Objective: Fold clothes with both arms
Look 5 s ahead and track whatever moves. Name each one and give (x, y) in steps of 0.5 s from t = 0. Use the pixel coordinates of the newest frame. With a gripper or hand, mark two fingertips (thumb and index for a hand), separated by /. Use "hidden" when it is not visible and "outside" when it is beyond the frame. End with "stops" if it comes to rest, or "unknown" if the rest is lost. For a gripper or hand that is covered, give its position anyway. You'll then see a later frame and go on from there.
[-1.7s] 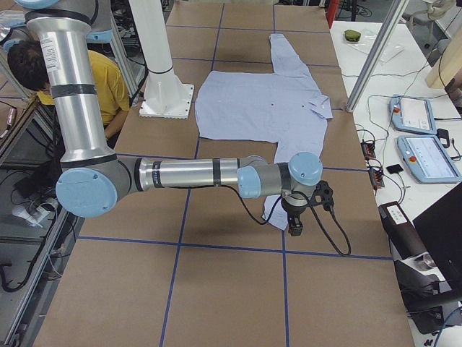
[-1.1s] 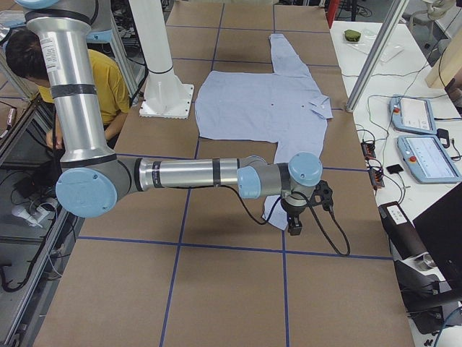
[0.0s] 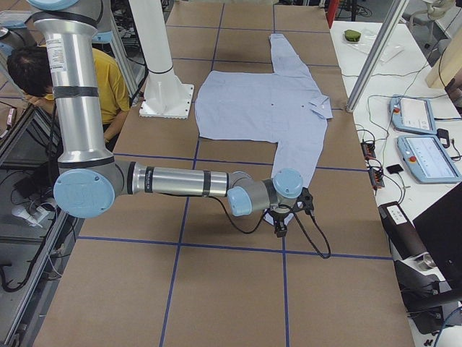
light blue shirt: (271, 117) (271, 117) (271, 117) (271, 117) (271, 117) (271, 116) (271, 115) (270, 113) (268, 109) (266, 105) (265, 103)
hand (person's right) on the left: (28, 95)/(23, 98) outside outside outside outside outside outside (89, 153)/(83, 160) stops
robot's right gripper: (272, 209)/(277, 231) (275, 204)/(273, 225) (275, 206)/(269, 225) (271, 209)/(264, 227) (270, 210)/(263, 225) (269, 213)/(266, 218) (272, 201)/(272, 201) (289, 164)/(289, 164) (293, 124)/(293, 125) (289, 94)/(289, 94) (285, 80)/(285, 80)

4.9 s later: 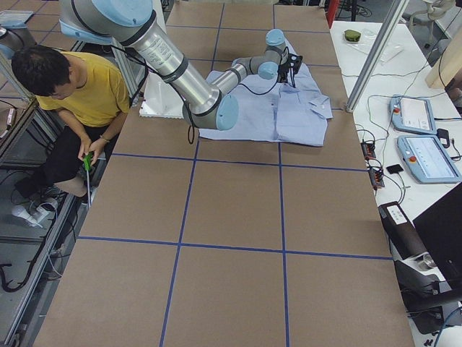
robot's left gripper: outside/(273, 1) outside/(272, 1) outside/(272, 1) (276, 1)/(272, 6) (275, 18)/(273, 22) (275, 33)/(276, 38) (274, 34)/(275, 39) (273, 33)/(274, 37) (273, 35)/(273, 37) (274, 35)/(274, 35) (283, 33)/(283, 33)
robot's right gripper: (286, 83)/(286, 83) (283, 77)/(283, 78) (282, 74)/(280, 79) (283, 65)/(277, 79) (280, 59)/(273, 73) (287, 82)/(278, 97) (294, 99)/(287, 114) (296, 104)/(288, 120) (296, 105)/(288, 121) (296, 105)/(289, 121) (301, 109)/(293, 126)

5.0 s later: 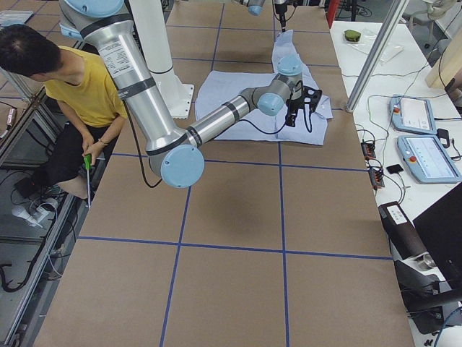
robot's left gripper: (284, 33)/(284, 33) (291, 44)/(291, 44) (280, 76)/(280, 76) (279, 90)/(279, 90) (274, 101)/(274, 101) (272, 102)/(275, 103) (265, 80)/(270, 80) (262, 61)/(265, 60) (265, 55)/(267, 56) stops
robot's right gripper: (301, 110)/(293, 126) (304, 124)/(298, 141) (304, 132)/(299, 150) (305, 134)/(300, 152) (305, 134)/(301, 152) (305, 136)/(300, 154) (289, 122)/(283, 139) (249, 112)/(240, 127) (218, 121)/(208, 133) (209, 125)/(199, 136) (209, 128)/(200, 137)

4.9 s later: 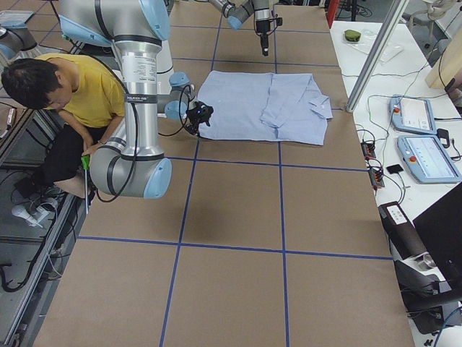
robot's left gripper: (264, 56)/(266, 57) (264, 56)/(266, 58) (264, 57)/(266, 58) (258, 58)/(260, 60) (231, 60)/(235, 62) (215, 69)/(219, 73) (211, 71)/(216, 76) (212, 72)/(215, 76) (213, 74)/(215, 76) (214, 71)/(214, 71) (210, 66)/(210, 66)
robot's right gripper: (209, 127)/(200, 137) (208, 130)/(200, 139) (206, 134)/(202, 138) (206, 134)/(206, 134) (207, 132)/(207, 132) (207, 133)/(207, 133) (207, 133)/(207, 133) (207, 133)/(207, 133) (207, 133)/(207, 133) (207, 132)/(207, 132) (206, 126)/(206, 127)

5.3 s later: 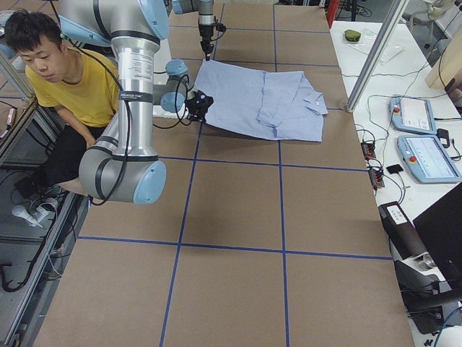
light blue shirt: (258, 102) (261, 100) (266, 100) (273, 100) (278, 100) (279, 102) (281, 103) (282, 104) stops
robot's left gripper: (207, 60)/(207, 60) (211, 51)/(211, 51) (233, 46)/(233, 46) (242, 38)/(242, 38) (247, 35)/(247, 35) (258, 43)/(258, 43) (274, 55)/(274, 55) (279, 60)/(279, 60) (282, 63)/(282, 63) (288, 68)/(288, 68) (290, 69)/(292, 69)
robot's right gripper: (204, 121)/(204, 121) (212, 111)/(212, 112) (236, 102)/(235, 103) (248, 99)/(248, 99) (254, 98)/(254, 98) (269, 102)/(269, 102) (284, 111)/(284, 112) (297, 115)/(297, 116) (305, 123)/(305, 123) (308, 130)/(307, 130) (313, 128)/(309, 133)

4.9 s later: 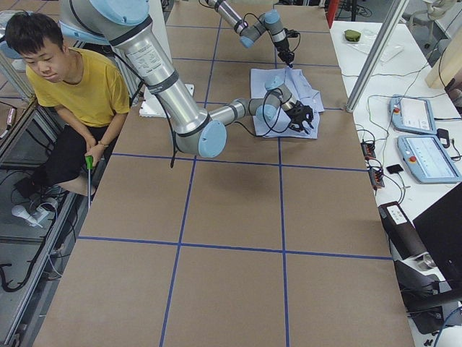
light blue shirt: (286, 103) (286, 103) (286, 103) (286, 103) (286, 103) (286, 103) (284, 104) (277, 107) (264, 111) (247, 117) (229, 122)
robot's left gripper: (290, 68)/(291, 69) (292, 66)/(296, 67) (296, 60)/(301, 61) (296, 59)/(301, 59) (296, 59)/(301, 59) (296, 59)/(301, 60) (296, 59)/(301, 59) (296, 59)/(301, 59) (296, 59)/(301, 59) (288, 58)/(293, 58) (257, 64)/(262, 63)
robot's right gripper: (311, 130)/(309, 132) (320, 120)/(309, 130) (307, 114)/(296, 125) (278, 120)/(268, 131) (268, 126)/(258, 137) (264, 128)/(255, 138) (260, 131)/(259, 131) (245, 124)/(245, 124) (200, 111)/(200, 111) (188, 107)/(181, 111) (247, 111)/(233, 122)

